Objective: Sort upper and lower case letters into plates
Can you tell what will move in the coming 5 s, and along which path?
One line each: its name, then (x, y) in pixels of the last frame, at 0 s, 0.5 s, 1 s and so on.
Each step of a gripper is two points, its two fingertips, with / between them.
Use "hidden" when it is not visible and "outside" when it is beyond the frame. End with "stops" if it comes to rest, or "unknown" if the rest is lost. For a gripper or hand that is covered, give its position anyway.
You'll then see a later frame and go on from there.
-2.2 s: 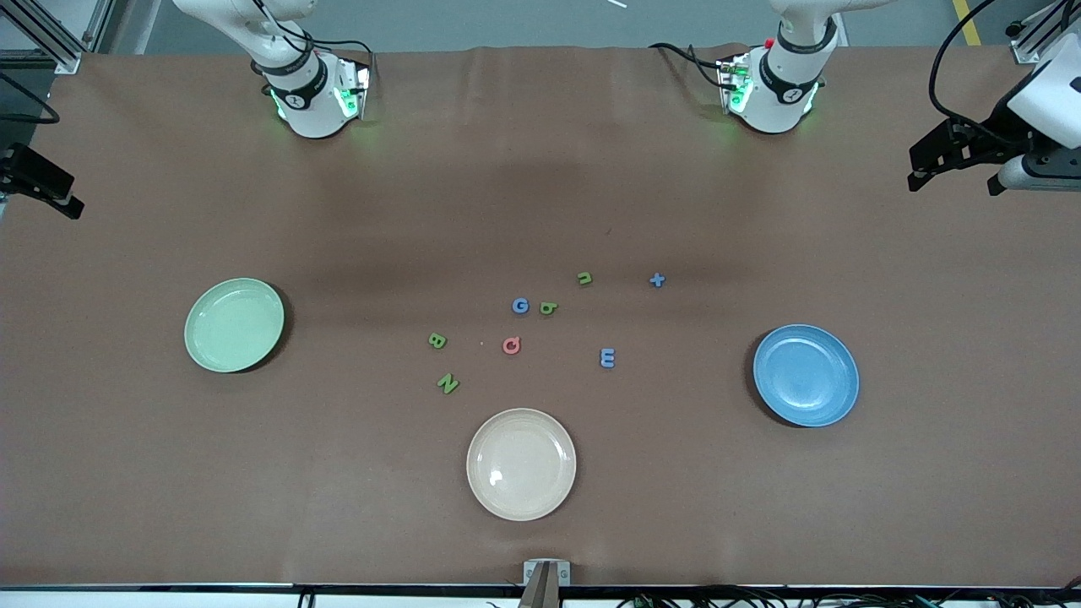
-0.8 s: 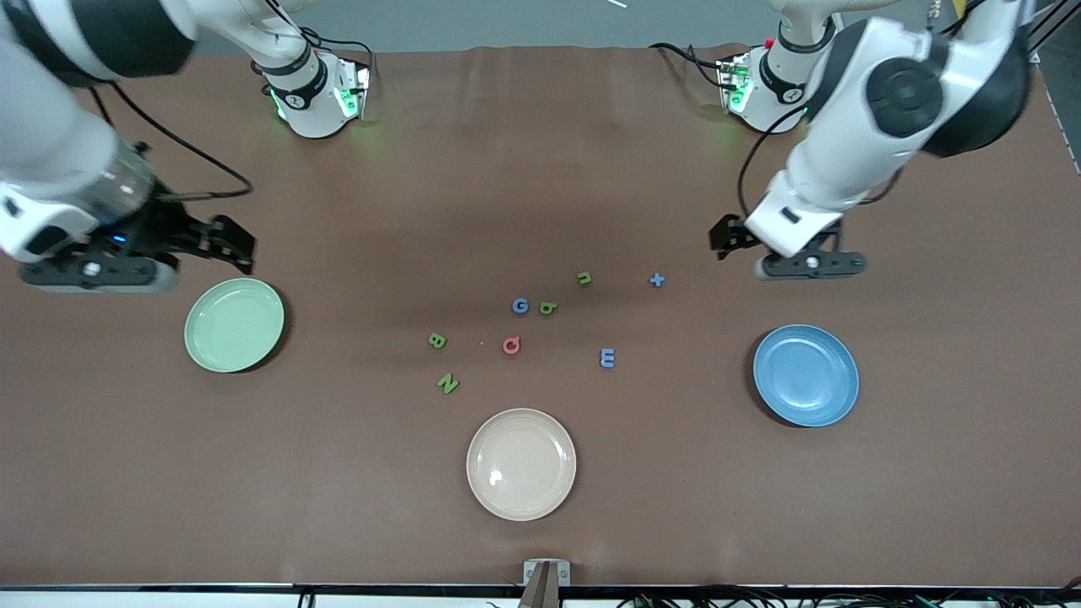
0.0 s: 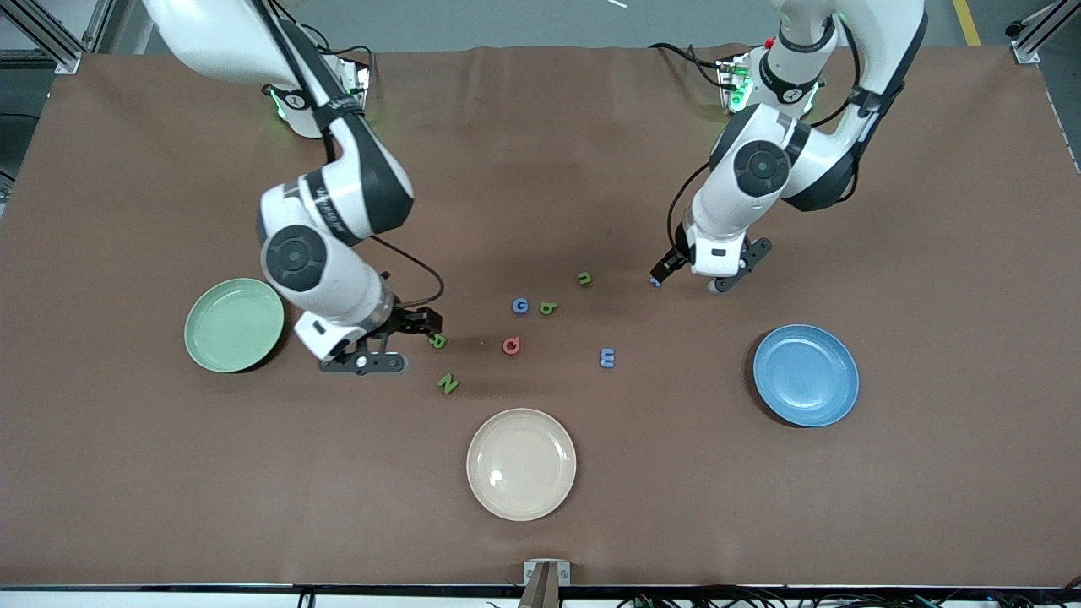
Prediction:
green letter B: (437, 341) (437, 341) (437, 341) (437, 341) (437, 341) (437, 341) (437, 341) (437, 341) hidden hidden (196, 304)
blue letter x: (657, 280) hidden hidden hidden hidden hidden hidden hidden hidden (829, 360) (829, 360)
robot's left gripper: (661, 275)/(690, 248) (654, 282)/(675, 256) (645, 285)/(661, 260) (646, 288)/(660, 264) (651, 288)/(662, 268) (654, 290)/(664, 272) (655, 289)/(660, 279) (703, 333)/(709, 323) (801, 359)/(810, 349) (816, 361)/(839, 342) (744, 363)/(782, 339)
robot's right gripper: (379, 333)/(429, 332) (409, 328)/(457, 327) (403, 352)/(446, 337) (409, 346)/(450, 331) (419, 339)/(456, 325) (423, 343)/(453, 331) (425, 344)/(452, 334) (431, 343)/(446, 337) (422, 333)/(438, 327) (308, 302)/(328, 295) (205, 302)/(222, 295)

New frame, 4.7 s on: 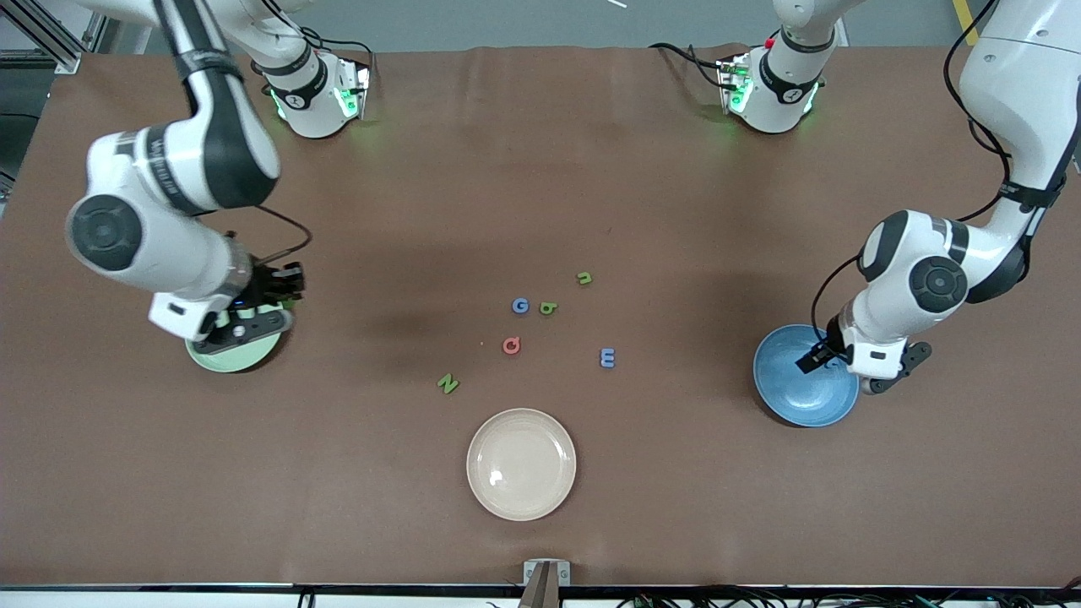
green letter B: hidden (196, 304) (203, 309) (209, 316) (218, 322) stops
robot's left gripper: (804, 363)/(834, 339) (710, 359)/(748, 334) (618, 354)/(655, 339) (602, 358)/(636, 352) (595, 356)/(622, 352) (594, 354)/(616, 351) (611, 361)/(623, 359) (705, 372)/(718, 367) (768, 357)/(781, 352) (772, 356)/(794, 347) (698, 349)/(741, 331)
robot's right gripper: (276, 300)/(295, 294) (186, 305)/(204, 299) (196, 310)/(212, 304) (199, 320)/(215, 316) (207, 325)/(223, 320) (210, 328)/(228, 323) (180, 326)/(226, 315) (271, 320)/(320, 321) (370, 331)/(414, 341) (405, 344)/(445, 362) (410, 353)/(449, 374)

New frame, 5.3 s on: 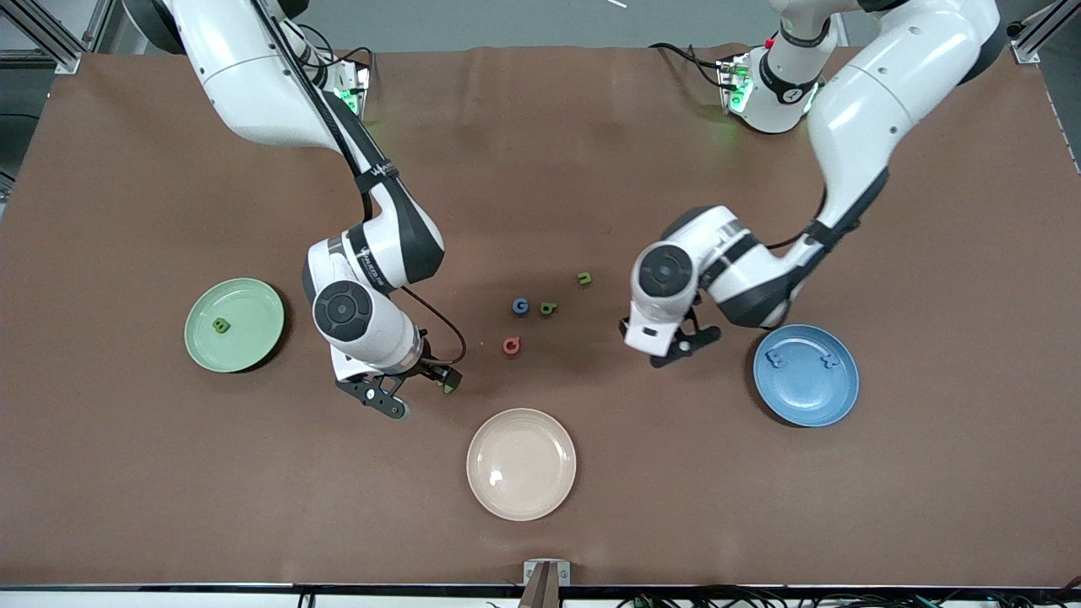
robot's left gripper: (640, 329)/(681, 309) (603, 313)/(642, 298) (583, 301)/(619, 290) (570, 288)/(600, 281) (568, 283)/(594, 277) (574, 281)/(586, 278) (607, 329)/(619, 325) (695, 381)/(708, 377) (758, 391)/(772, 387) (778, 385)/(803, 378) (701, 373)/(744, 354)
robot's right gripper: (409, 358)/(450, 379) (409, 358)/(450, 379) (418, 351)/(454, 377) (427, 348)/(459, 375) (434, 355)/(464, 384) (435, 363)/(465, 390) (438, 366)/(461, 388) (441, 371)/(457, 385) (439, 375)/(450, 385) (379, 347)/(394, 355) (276, 311)/(292, 313)

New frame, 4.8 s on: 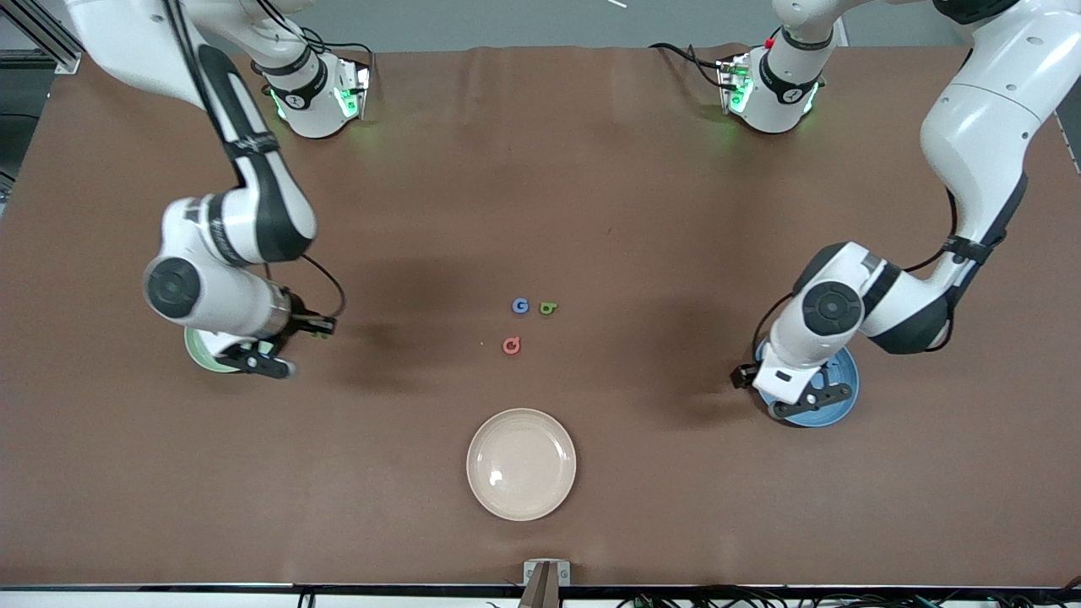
robot's left gripper: (745, 382)/(788, 368) (633, 346)/(671, 323) (574, 320)/(599, 293) (553, 309)/(569, 281) (547, 316)/(557, 287) (545, 319)/(554, 290) (547, 316)/(553, 297) (550, 316)/(555, 305) (607, 359)/(614, 348) (698, 377)/(708, 368) (776, 381)/(788, 374)
robot's right gripper: (313, 323)/(328, 326) (245, 303)/(261, 303) (212, 309)/(227, 308) (220, 307)/(235, 306) (219, 302)/(241, 300) (192, 305)/(238, 299) (280, 304)/(328, 302) (377, 306)/(424, 304) (444, 308)/(488, 309) (488, 322)/(531, 326) (490, 338)/(532, 341)

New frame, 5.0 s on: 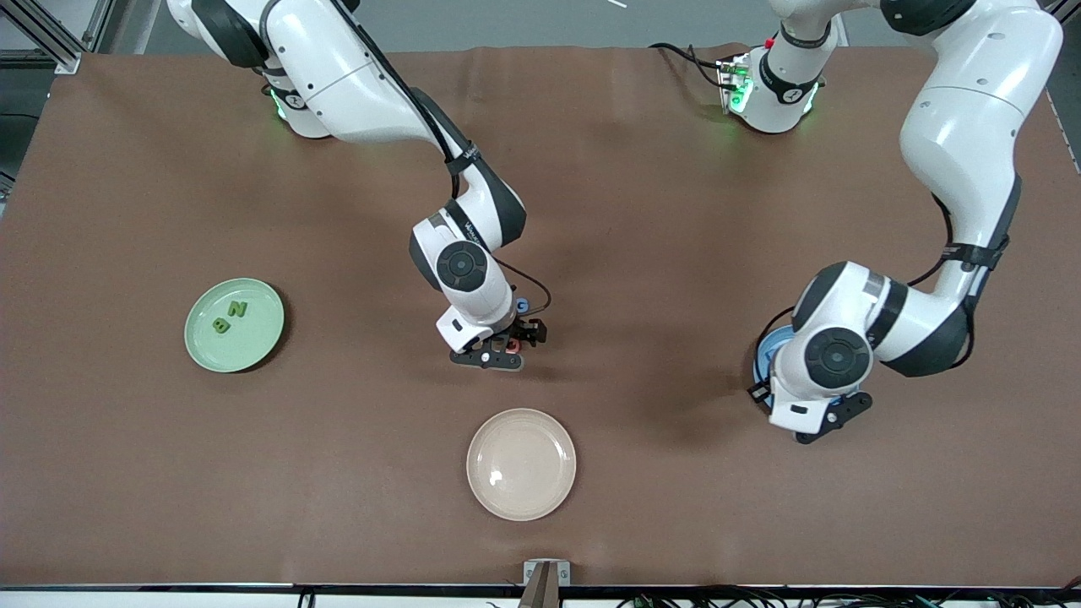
red letter Q: (512, 345) (512, 345) hidden hidden hidden hidden hidden hidden hidden (245, 334) (245, 334)
robot's left gripper: (772, 381)/(784, 374) (782, 379)/(803, 366) (769, 388)/(816, 364) (789, 363)/(849, 347) (788, 333)/(851, 317) (882, 265)/(953, 256) (903, 213)/(977, 207) (902, 206)/(977, 201) (914, 176)/(991, 170) (903, 209)/(978, 207) (893, 223)/(964, 223)
robot's right gripper: (491, 338)/(533, 341) (493, 342)/(533, 344) (498, 346)/(527, 346) (505, 349)/(522, 349) (473, 337)/(491, 338) (344, 339)/(362, 336) (223, 340)/(240, 334) (229, 340)/(245, 335) (230, 340)/(252, 332) (197, 324)/(244, 312) (321, 261)/(375, 261)

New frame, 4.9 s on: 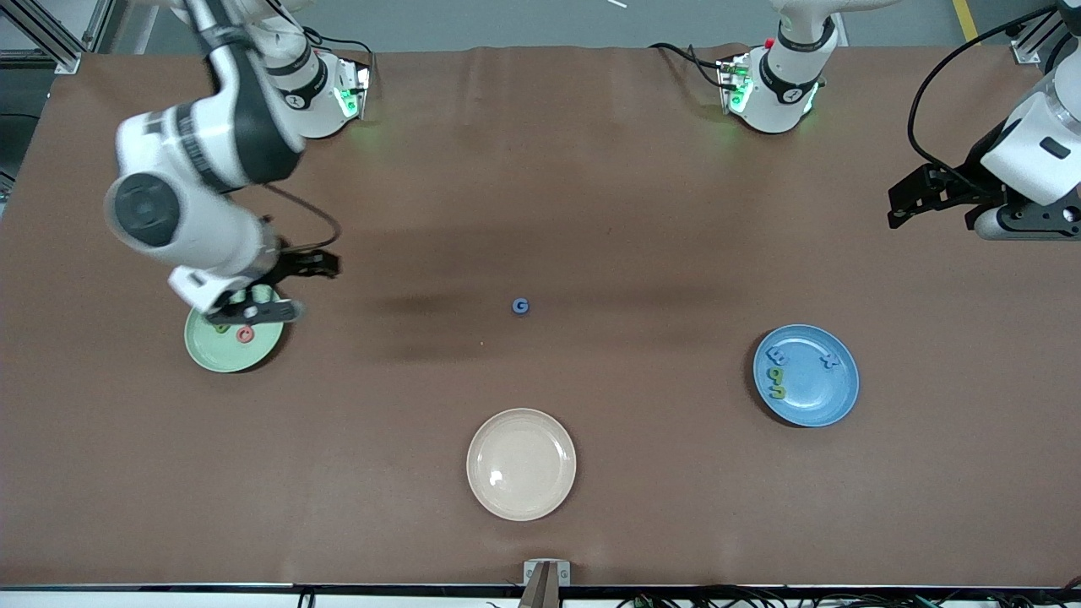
robot's left gripper: (892, 223)/(964, 223) (905, 224)/(977, 222) (908, 224)/(981, 222) (907, 224)/(979, 222) (902, 223)/(975, 222) (903, 223)/(975, 222) (897, 224)/(970, 223) (880, 223)/(952, 225) (869, 225)/(941, 228) (860, 222)/(933, 227) (874, 227)/(948, 231)
robot's right gripper: (281, 275)/(335, 272) (442, 238)/(493, 241) (508, 263)/(554, 268) (514, 283)/(558, 288) (506, 294)/(548, 301) (506, 303)/(543, 309) (513, 304)/(537, 308) (519, 305)/(534, 308) (494, 288)/(511, 290) (363, 275)/(383, 275) (232, 299)/(250, 295)

